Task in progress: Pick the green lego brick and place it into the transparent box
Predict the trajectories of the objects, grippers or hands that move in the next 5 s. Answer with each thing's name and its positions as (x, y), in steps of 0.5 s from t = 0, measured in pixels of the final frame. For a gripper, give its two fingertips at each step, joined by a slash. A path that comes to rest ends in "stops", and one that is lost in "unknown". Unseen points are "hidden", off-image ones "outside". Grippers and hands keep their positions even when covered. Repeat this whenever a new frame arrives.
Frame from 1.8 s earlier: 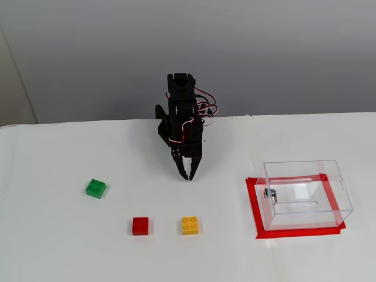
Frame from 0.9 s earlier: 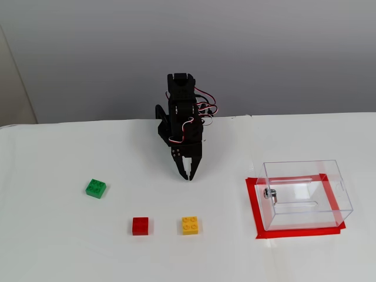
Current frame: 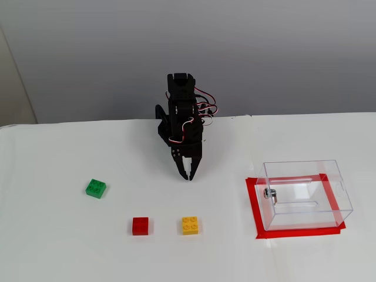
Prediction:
black robot gripper: (187, 179)/(191, 180) (187, 179)/(191, 180) (174, 173)/(177, 174) (147, 166)/(150, 168) (122, 161)/(124, 164) (104, 168)/(106, 171) (88, 167)/(102, 175) (75, 165)/(110, 181) (75, 176)/(112, 191) (75, 180)/(112, 195) (80, 183)/(112, 195)

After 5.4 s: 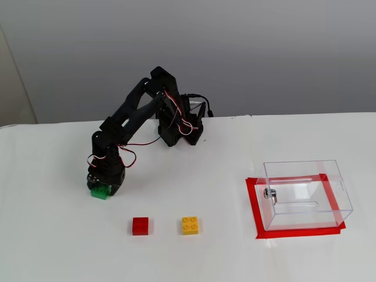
green lego brick: (100, 190) (96, 187) (99, 179) (125, 174) (171, 165) (224, 151) (262, 151) (288, 161) (302, 170) (310, 181) (297, 198)
black robot gripper: (90, 189)/(112, 195) (87, 185)/(105, 192) (90, 177)/(107, 187) (115, 174)/(134, 183) (160, 169)/(179, 170) (215, 160)/(232, 151) (255, 162)/(268, 148) (281, 172)/(292, 156) (296, 181)/(305, 165) (307, 189)/(316, 173) (303, 192)/(314, 175)

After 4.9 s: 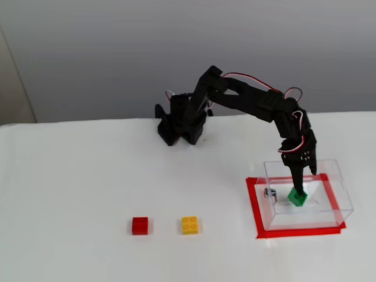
green lego brick: (297, 197) (294, 204) stops
black robot gripper: (301, 195)/(314, 175) (310, 182)/(314, 175) (305, 170)/(308, 168) (273, 169)/(277, 168) (241, 170)/(245, 169) (209, 171)/(213, 171) (190, 173)/(194, 174) (189, 179)/(193, 180) (189, 182)/(193, 182) (189, 180)/(192, 181) (189, 178)/(192, 179)

